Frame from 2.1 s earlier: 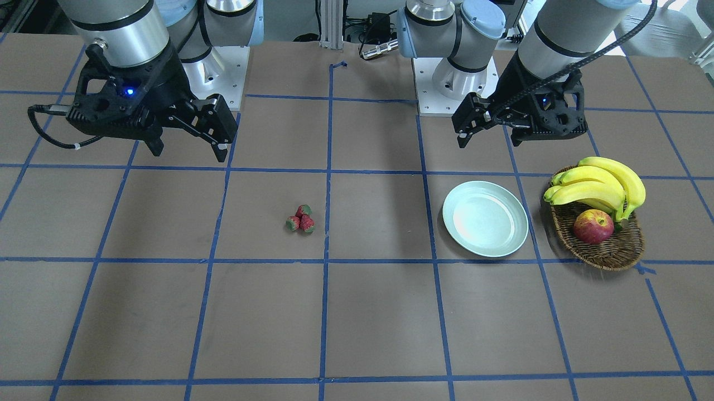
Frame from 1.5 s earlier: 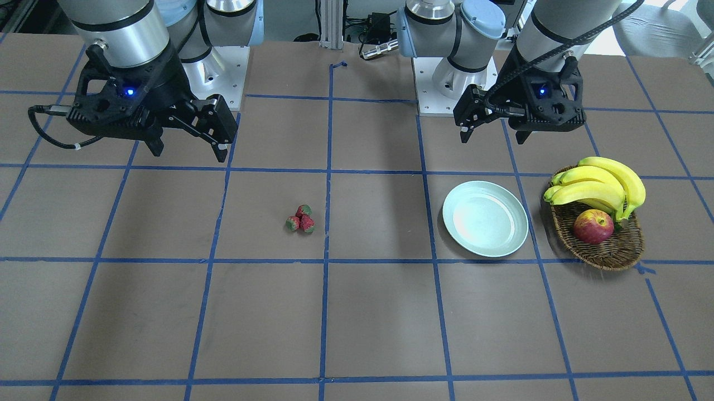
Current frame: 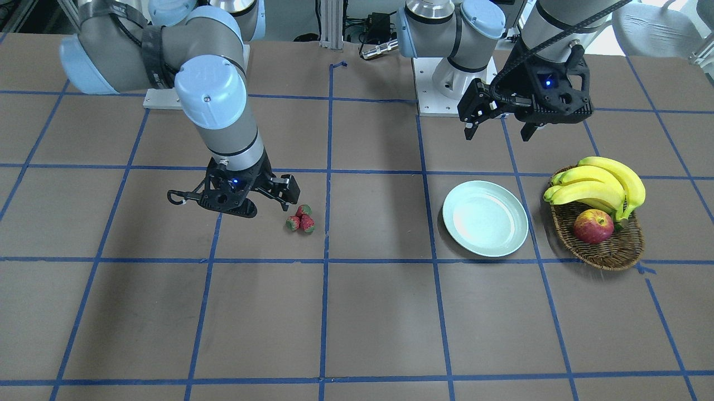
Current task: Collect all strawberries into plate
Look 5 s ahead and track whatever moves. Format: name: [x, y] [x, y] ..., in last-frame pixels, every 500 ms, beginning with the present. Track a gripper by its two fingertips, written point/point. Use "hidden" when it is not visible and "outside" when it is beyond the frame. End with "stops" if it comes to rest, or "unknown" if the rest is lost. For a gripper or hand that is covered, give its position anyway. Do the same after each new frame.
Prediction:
red strawberry: [307, 224] hidden hidden hidden hidden hidden hidden hidden hidden [393, 199] [397, 195]
robot's left gripper: [520, 139]/[469, 138] [520, 144]/[469, 144] [522, 153]/[472, 153] [521, 162]/[472, 163] [515, 164]/[467, 165] [510, 164]/[464, 164] [511, 167]/[464, 167] [513, 168]/[465, 168] stops
robot's right gripper: [294, 211]/[253, 204] [325, 220]/[285, 227] [325, 223]/[290, 239] [326, 221]/[297, 235] [316, 225]/[304, 231] [321, 226]/[309, 231] [359, 220]/[347, 222] [371, 218]/[353, 221] [363, 220]/[324, 222] [325, 214]/[288, 205] [315, 211]/[286, 196]

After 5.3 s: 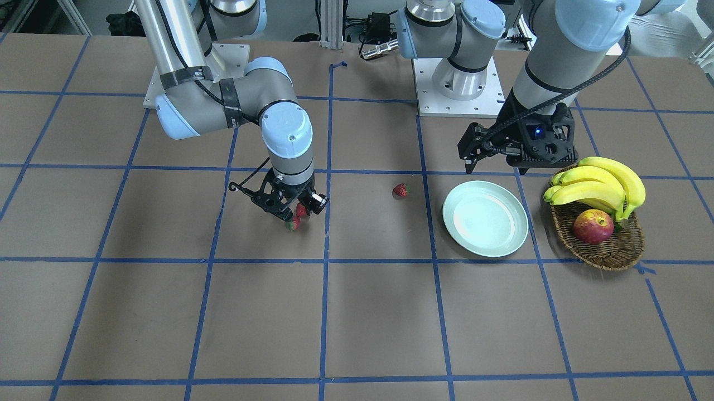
red strawberry: [301, 212] [321, 210] [341, 208] [354, 211] [358, 218] [359, 219] [359, 219] [359, 219] hidden hidden hidden
robot's right gripper: [310, 211]/[291, 200] [307, 212]/[296, 206] [338, 208]/[327, 203] [368, 212]/[355, 208] [371, 219]/[338, 209] [323, 229]/[287, 215] [302, 228]/[272, 214] [298, 226]/[279, 217] [303, 227]/[291, 222] [356, 227]/[344, 221] [393, 235]/[381, 229]

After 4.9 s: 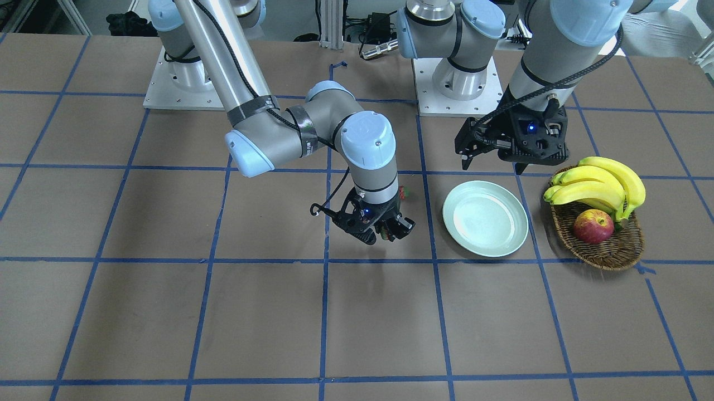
robot's left gripper: [513, 172]/[465, 168] [513, 173]/[465, 169] [513, 173]/[466, 169] [511, 170]/[463, 166] [480, 177]/[434, 170] [411, 190]/[371, 177] [391, 211]/[355, 198] [385, 225]/[350, 212] [371, 224]/[351, 217] [383, 228]/[370, 225] [458, 233]/[444, 231]
robot's right gripper: [391, 236]/[379, 230] [393, 227]/[375, 216] [381, 213]/[346, 194] [287, 200]/[239, 190] [216, 171]/[158, 167] [211, 144]/[149, 141] [205, 140]/[141, 142] stops

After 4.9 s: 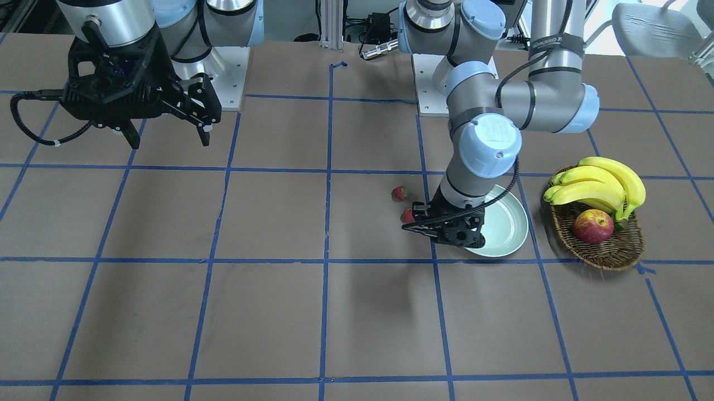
red strawberry: [408, 215] [408, 215] [408, 215] [408, 215] [408, 215] [408, 215] [408, 215] [413, 216] [431, 221] [478, 219] [497, 208]
robot's left gripper: [443, 233]/[429, 231] [506, 229]/[493, 228] [519, 221]/[496, 219] [508, 221]/[471, 218] [463, 215]/[426, 214] [434, 213]/[397, 212] [427, 211]/[393, 210] [413, 212]/[397, 211] [423, 217]/[410, 217] [492, 215]/[479, 216] [508, 211]/[491, 212]

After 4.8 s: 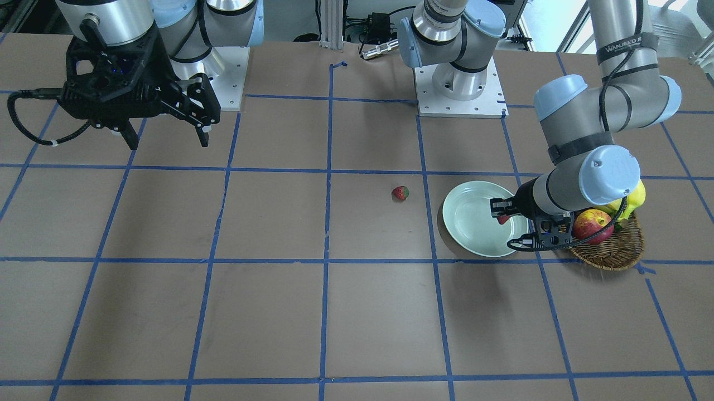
red strawberry: [399, 193] [399, 193] hidden hidden hidden [399, 195] [428, 200] [470, 207] [502, 214] [487, 221] [471, 227]
red strawberry: [504, 217] [489, 198] stops
robot's left gripper: [505, 212]/[492, 213] [515, 210]/[485, 211] [476, 205]/[440, 208] [428, 197]/[392, 198] [418, 196]/[384, 196] [408, 192]/[390, 192] [410, 197]/[397, 197] [468, 208]/[454, 209] [508, 209]/[493, 211] [532, 207]/[494, 211] [565, 190]/[521, 194]

